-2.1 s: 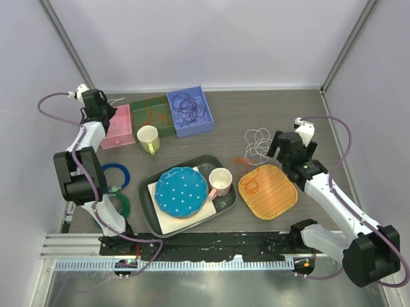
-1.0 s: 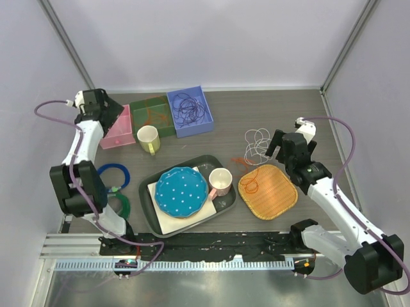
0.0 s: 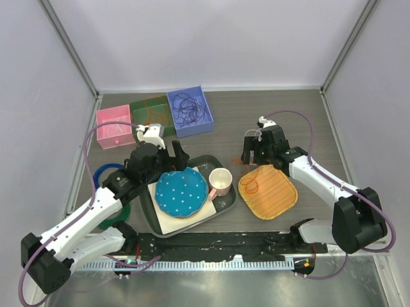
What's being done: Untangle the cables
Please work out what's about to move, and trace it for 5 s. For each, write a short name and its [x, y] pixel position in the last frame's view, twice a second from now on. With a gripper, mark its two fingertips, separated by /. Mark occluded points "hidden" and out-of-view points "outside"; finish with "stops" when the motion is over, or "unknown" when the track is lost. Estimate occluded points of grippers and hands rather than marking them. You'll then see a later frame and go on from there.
orange cable: [247, 176] [247, 176] [244, 174] [242, 159] [243, 148] [241, 145] [236, 143] [218, 124] [182, 86] [148, 72] [151, 97]
robot's left gripper: [166, 155]/[188, 155] [164, 154]/[186, 155] [164, 155]/[186, 155] [176, 156]/[196, 160] [219, 144]/[235, 155] [238, 144]/[251, 156] [250, 141]/[250, 142] [227, 119]/[228, 119] [176, 61]/[177, 61] [149, 56]/[149, 56] [150, 79]/[150, 79]
robot's right gripper: [243, 158]/[262, 158] [242, 165]/[259, 163] [249, 166]/[251, 165] [251, 147]/[251, 147] [253, 134]/[253, 134] [249, 130]/[249, 130] [250, 131]/[250, 131] [264, 141]/[284, 147] [272, 159]/[292, 168] [268, 160]/[288, 168] [267, 161]/[288, 168]

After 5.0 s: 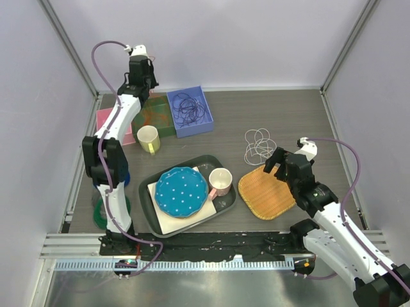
orange cable: [151, 97] [154, 113] [154, 117] stops
white cable: [258, 143] [258, 143] [258, 143] [258, 143] [258, 143] [258, 143] [256, 132] [252, 98] [241, 92] [218, 95] [217, 109]
white cable: [259, 152] [259, 152] [259, 152] [259, 152] [259, 152] [258, 152] [251, 149] [232, 141] [222, 136] stops
robot's left gripper: [150, 79]/[150, 79] [152, 108]/[155, 107] [143, 113]/[162, 107] [155, 110]/[179, 106] [154, 154]/[176, 150] [152, 153]/[174, 149] [155, 152]/[176, 149] [160, 153]/[181, 152] [178, 150]/[195, 152] [198, 128]/[214, 131] [203, 119]/[219, 125]
robot's right gripper: [267, 161]/[288, 168] [269, 161]/[290, 169] [269, 161]/[290, 169] [263, 164]/[284, 170] [251, 152]/[271, 152] [254, 158]/[265, 151] [252, 131]/[252, 131] [257, 65]/[258, 65] [250, 47]/[251, 47] [229, 64]/[229, 64] [220, 73]/[220, 72]

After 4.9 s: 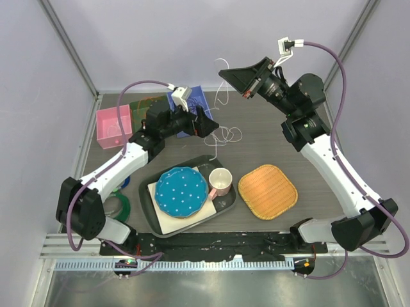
white cable: [218, 108] [213, 112] [208, 117] [209, 121] [191, 119] [152, 90] hidden hidden hidden hidden [113, 116]
robot's left gripper: [203, 119]/[219, 125] [210, 116]/[224, 124] [202, 108]/[218, 114] [208, 114]/[209, 114] [186, 108]/[186, 108] [142, 79]/[143, 79] [118, 88]/[119, 88] [101, 95]/[101, 95] [93, 114]/[111, 105] [104, 104]/[121, 88] [148, 143]/[168, 134]
robot's right gripper: [220, 72]/[221, 72] [213, 78]/[213, 78] [201, 94]/[201, 94] [194, 100]/[194, 101] [216, 94]/[230, 100] [258, 129]/[277, 134] [263, 149]/[284, 153] [270, 148]/[292, 154] [271, 148]/[293, 154] [265, 150]/[288, 155] [235, 132]/[258, 134]

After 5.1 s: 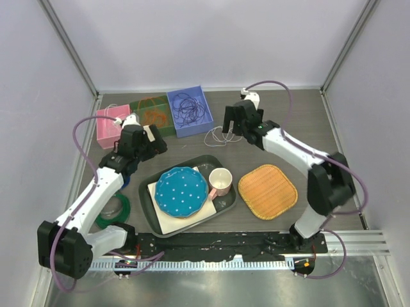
white cable: [222, 136] [222, 136] [227, 126] [235, 111] [240, 99] [235, 114] [234, 122] hidden [222, 140] [171, 115] [85, 89]
robot's left gripper: [144, 152]/[165, 143] [139, 155]/[160, 146] [135, 156]/[156, 146] [137, 156]/[158, 147] [158, 154]/[176, 148] [206, 134]/[222, 136] [236, 134]/[253, 145] [239, 127]/[242, 128] [227, 120]/[228, 120] [159, 85]/[160, 85] [98, 68]/[99, 68]
robot's right gripper: [228, 126]/[249, 128] [227, 135]/[244, 136] [234, 135]/[241, 135] [253, 138]/[253, 138] [256, 93]/[257, 93] [245, 106]/[246, 106] [243, 109]/[243, 109] [240, 111]/[241, 111] [236, 112]/[254, 108] [242, 109]/[262, 106] [242, 109]/[262, 107]

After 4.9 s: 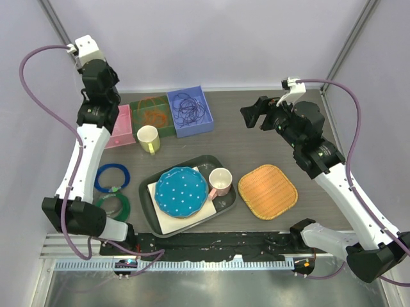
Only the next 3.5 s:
white cable: [80, 86] [120, 112] [114, 116] [113, 120] stops
robot's left gripper: [100, 69]/[101, 68] [99, 81]/[99, 81] [101, 92]/[102, 91] [117, 116]/[117, 116] [119, 126]/[121, 123] [103, 108]/[115, 92] [136, 127]/[153, 113] [129, 167]/[150, 155]
robot's right gripper: [242, 109]/[262, 107] [243, 108]/[263, 106] [241, 109]/[262, 107] [241, 109]/[262, 107] [243, 108]/[263, 106] [241, 109]/[263, 106] [246, 111]/[269, 110] [263, 149]/[284, 157]

